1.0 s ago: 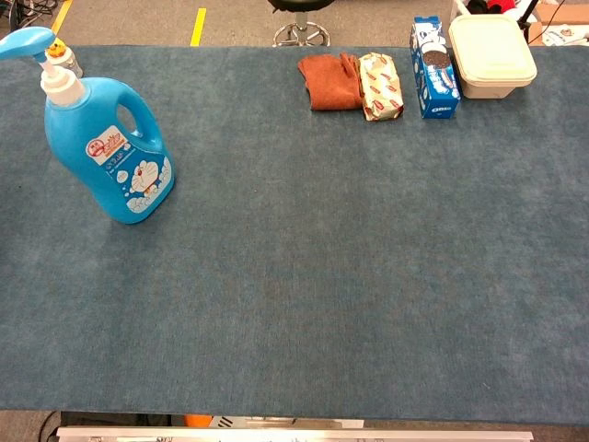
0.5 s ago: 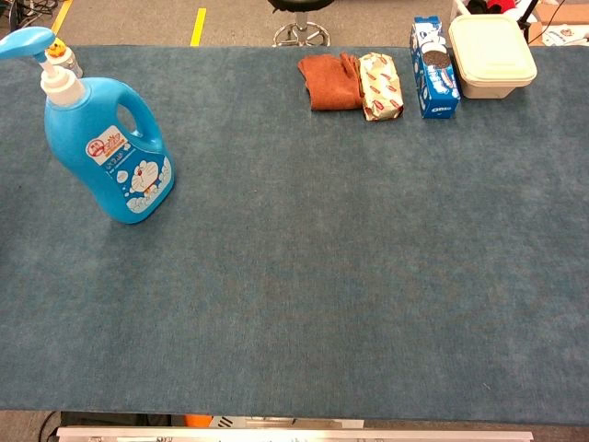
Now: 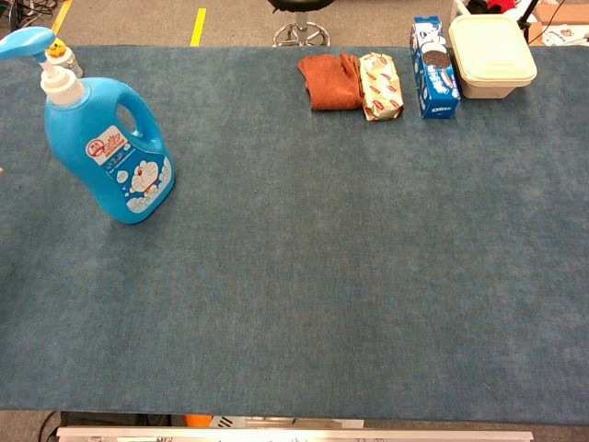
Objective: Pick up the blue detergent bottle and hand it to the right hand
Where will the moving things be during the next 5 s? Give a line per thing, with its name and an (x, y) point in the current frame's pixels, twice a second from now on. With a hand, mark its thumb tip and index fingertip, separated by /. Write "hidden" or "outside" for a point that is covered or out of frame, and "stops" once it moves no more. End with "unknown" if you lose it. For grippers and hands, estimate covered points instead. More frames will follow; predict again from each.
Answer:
blue detergent bottle: (105, 142) (105, 142) (105, 142) (105, 142) (102, 141) (97, 140) (100, 142) (107, 146) (105, 141) (120, 122) (169, 99)
left robot hand: (3, 170)/(0, 83) (58, 182)/(52, 83) (80, 172)/(66, 88) (99, 161)/(85, 88) (102, 161)/(87, 83) (87, 164)/(72, 84) (86, 175)/(74, 91) (103, 180)/(92, 98) (106, 168)/(95, 92) (117, 149)/(110, 66) (158, 133)/(160, 35)

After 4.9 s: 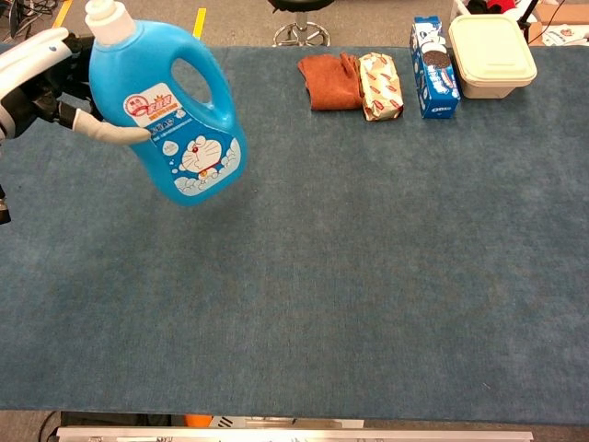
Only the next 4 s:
blue detergent bottle: (161, 101) (199, 87) (219, 90) (234, 92) (246, 89) (254, 87) (255, 77) (282, 69) (326, 59)
left robot hand: (151, 134)/(153, 39) (184, 128)/(189, 20) (202, 131)/(209, 20) (216, 133)/(225, 21) (227, 130)/(237, 17) (234, 126)/(244, 13) (229, 121)/(238, 7) (208, 132)/(217, 9) (177, 144)/(189, 26)
right robot hand: outside (556, 87)/(566, 0) (456, 71)/(447, 1) (371, 58)/(352, 6) (319, 68)/(303, 19) (282, 68)/(271, 26) (285, 42)/(275, 22) (310, 33)/(302, 14) (361, 24)/(352, 5)

